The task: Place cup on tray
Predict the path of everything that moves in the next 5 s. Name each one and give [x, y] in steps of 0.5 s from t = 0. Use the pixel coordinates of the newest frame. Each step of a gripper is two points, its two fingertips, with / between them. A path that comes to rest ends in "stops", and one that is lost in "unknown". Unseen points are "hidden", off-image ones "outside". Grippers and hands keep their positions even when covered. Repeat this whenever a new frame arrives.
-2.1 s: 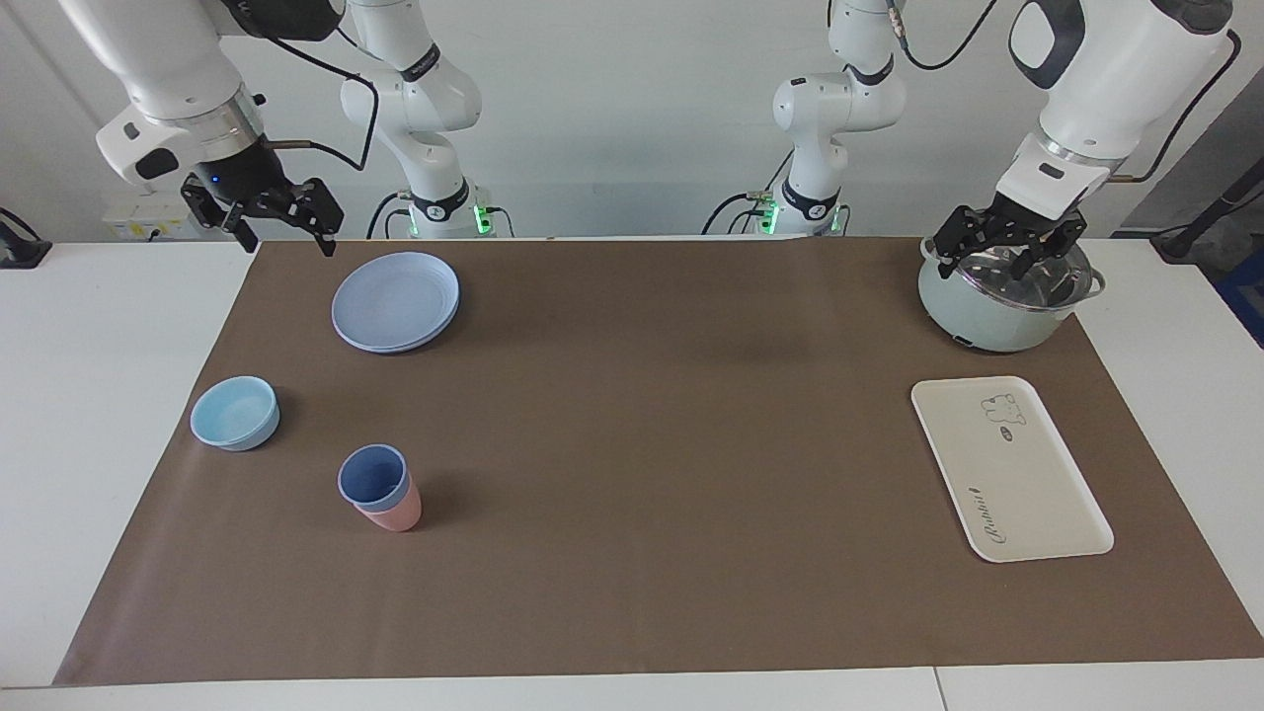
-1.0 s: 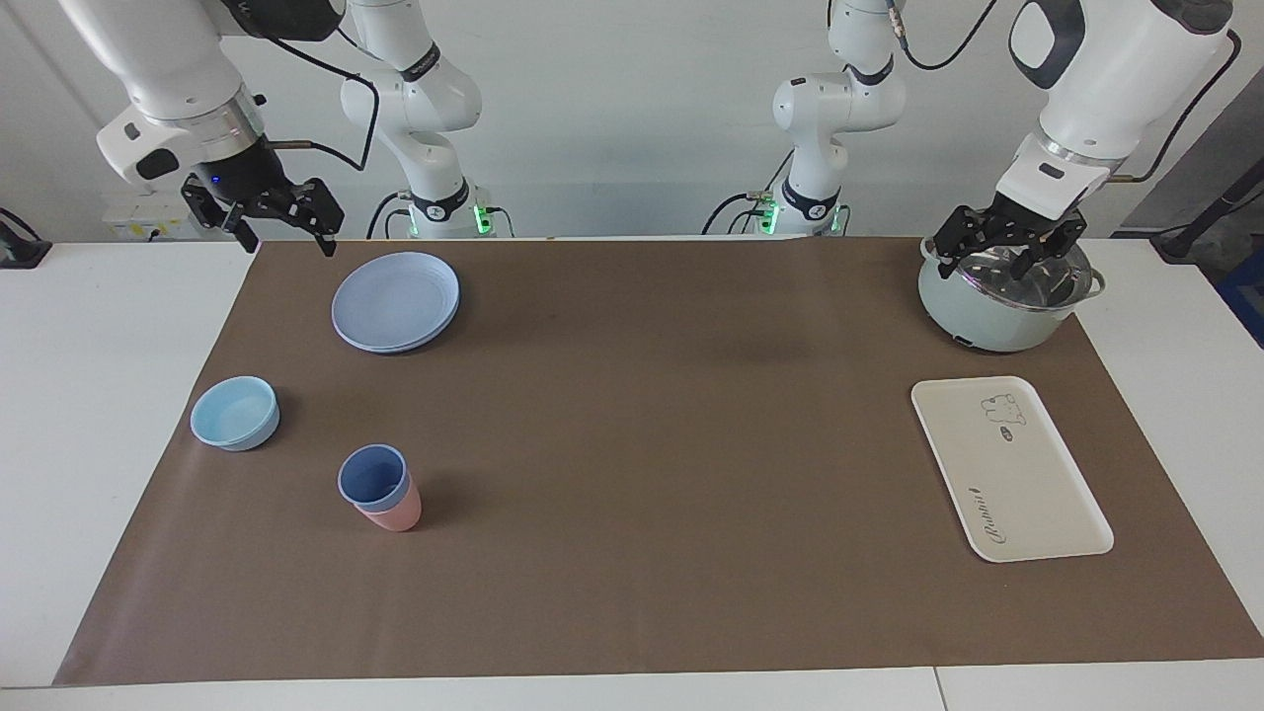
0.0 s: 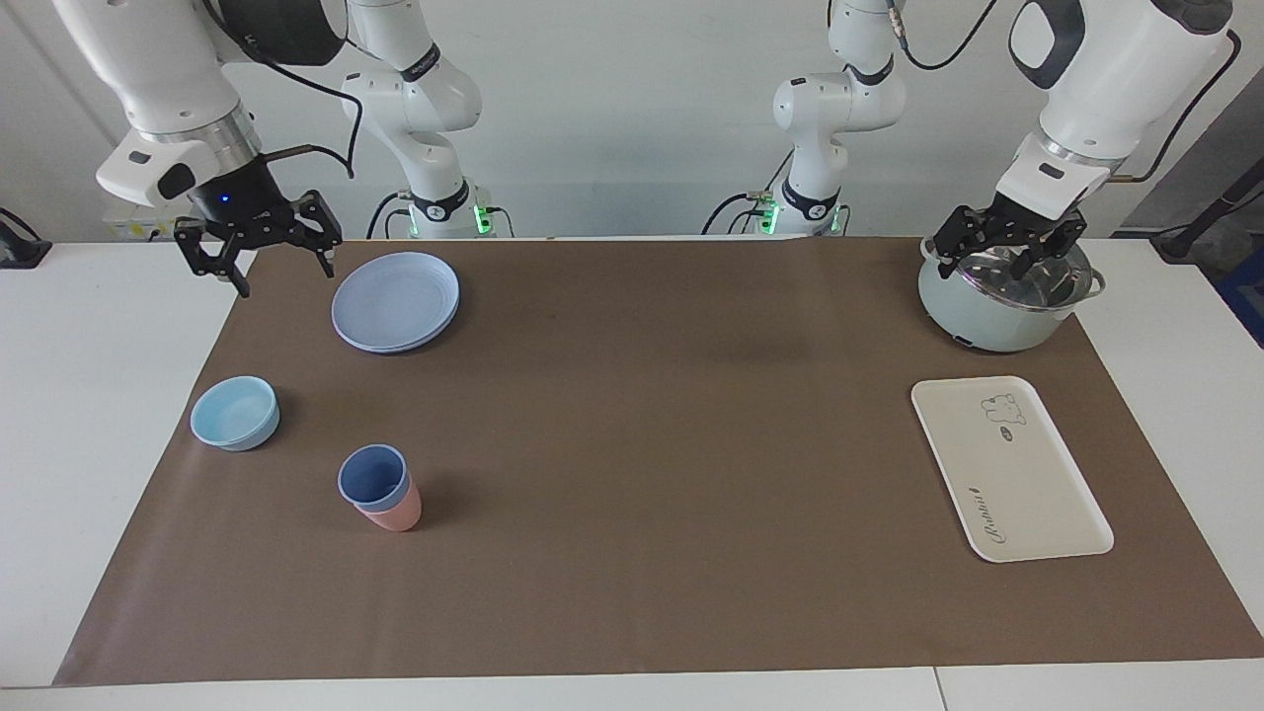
blue cup: [379, 484] [379, 484] [379, 484] [379, 484] [379, 484] [380, 484] [384, 487] [387, 484] [390, 484] [393, 482] [403, 453]
pink cup: [385, 496] [385, 496] [385, 496] [385, 496] [385, 496] [386, 496] [392, 497] [395, 496] [398, 495] [400, 492] [403, 464]
robot's left gripper: [946, 274]/[1014, 275] [946, 274]/[1014, 275] [946, 274]/[1013, 275] [946, 274]/[1013, 275] [946, 273]/[1013, 274] [945, 273]/[1013, 274] [945, 273]/[1012, 274] [945, 273]/[1012, 274] [945, 273]/[1012, 274] [945, 273]/[1012, 274] [922, 274]/[985, 276]
robot's right gripper: [245, 340]/[320, 307] [268, 414]/[323, 367] [297, 455]/[344, 405] [323, 491]/[367, 441] [338, 505]/[383, 456] [347, 517]/[394, 469] [356, 519]/[403, 471] [370, 518]/[416, 470] [384, 522]/[429, 475] [389, 523]/[430, 482] [387, 494]/[429, 450]

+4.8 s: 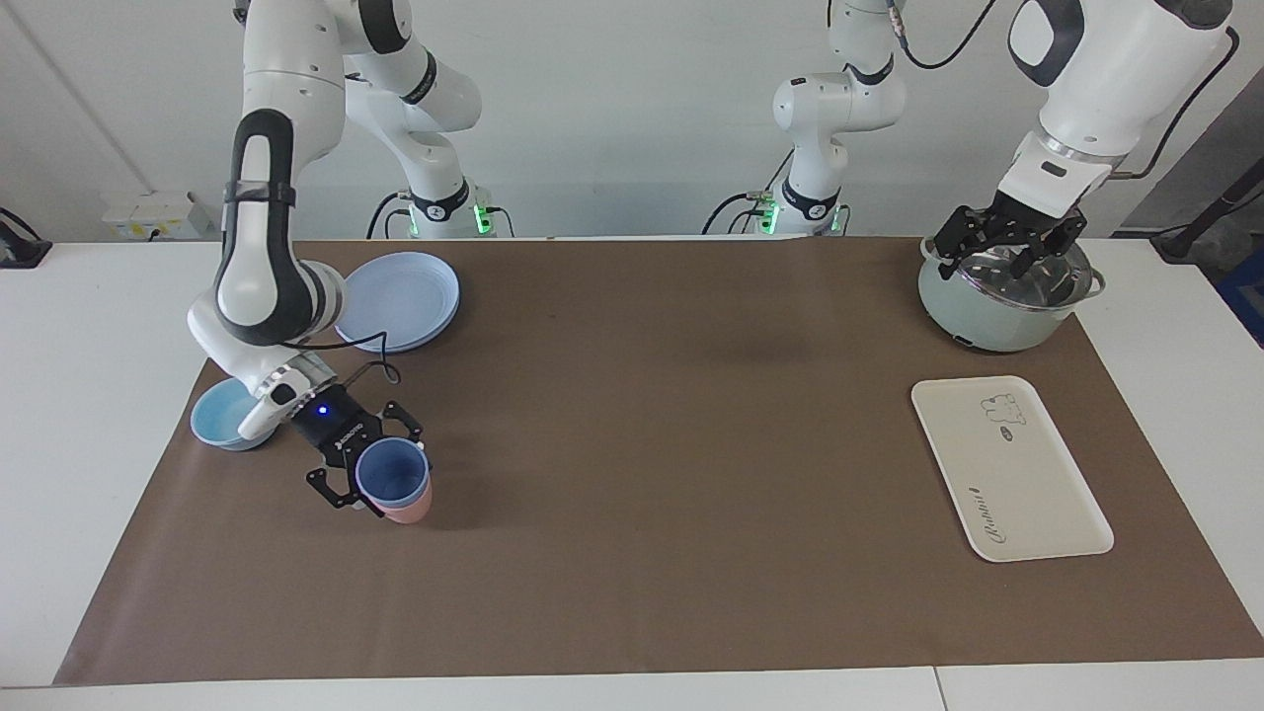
blue cup: [395, 476] [417, 414] [500, 370] [541, 350] [547, 348] [545, 342] [561, 336] [734, 395] [932, 413] [1040, 423] [1048, 429]
pink cup: [399, 488] [412, 424] [482, 378] [515, 356] [519, 354] [519, 354] [517, 354] [518, 354] [469, 394] [429, 427] [391, 462]
robot's left gripper: [946, 275]/[1013, 274] [850, 287]/[895, 291] [671, 365]/[702, 359] [576, 329]/[606, 329] [557, 326]/[578, 326] [562, 329]/[568, 330] [590, 330]/[593, 330] [763, 385]/[766, 384] [994, 415]/[997, 414] [1081, 408]/[1084, 407] [1059, 423]/[1061, 422]
robot's right gripper: [387, 515]/[430, 473] [392, 456]/[434, 413] [461, 402]/[496, 360] [516, 381]/[545, 342] [514, 381]/[543, 342] [511, 380]/[540, 341] [511, 380]/[541, 341] [510, 381]/[539, 342] [461, 412]/[498, 372] [393, 471]/[437, 427] [359, 507]/[406, 464]

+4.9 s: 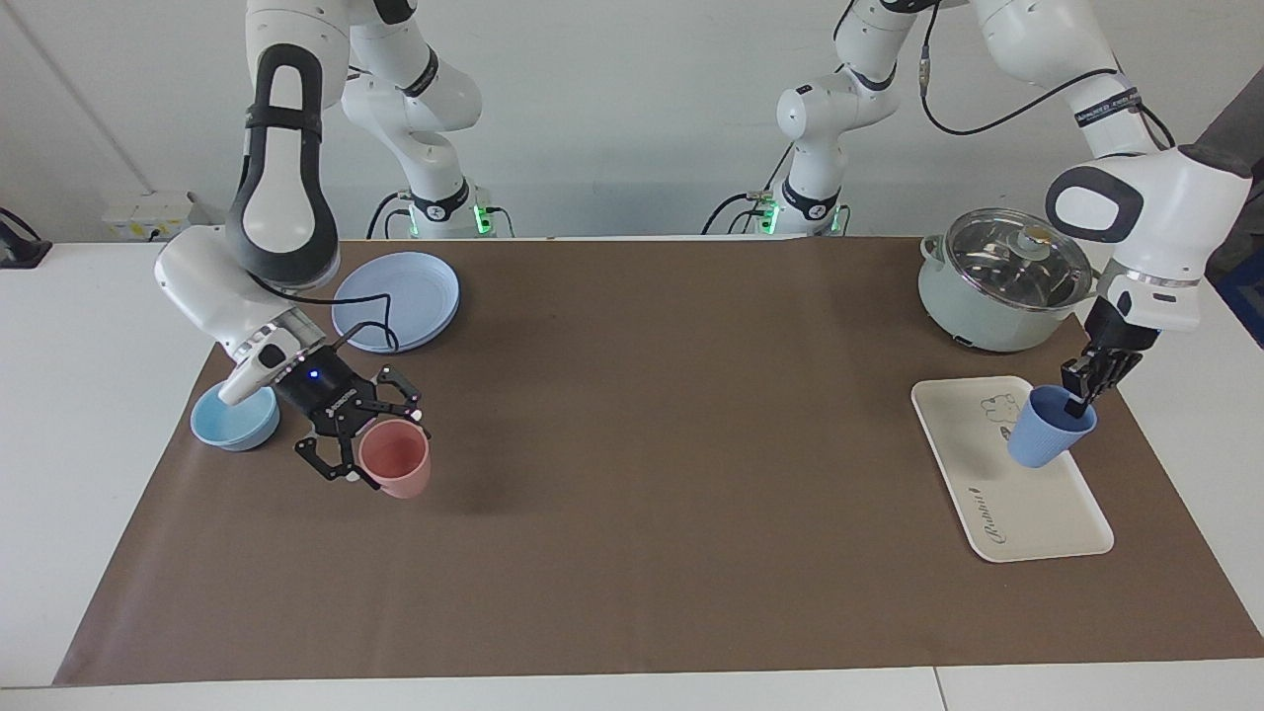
blue cup: [1051, 427] [1040, 437] [1031, 446] stops
pink cup: [395, 458] [378, 477] [364, 491] stops
robot's left gripper: [1063, 421]/[1065, 420] [1054, 434]/[1056, 433] [1051, 435]/[1071, 425] [1046, 395]/[1093, 386] [974, 327]/[1041, 323] [960, 267]/[1028, 263] [952, 276]/[1019, 273] stops
robot's right gripper: [365, 501]/[411, 458] [349, 518]/[392, 475] [349, 516]/[391, 474] [354, 514]/[395, 472] [347, 515]/[395, 468] [334, 513]/[384, 465] [321, 498]/[375, 447] [299, 448]/[356, 397] [307, 384]/[374, 346] [350, 337]/[420, 317] [301, 260]/[375, 251]

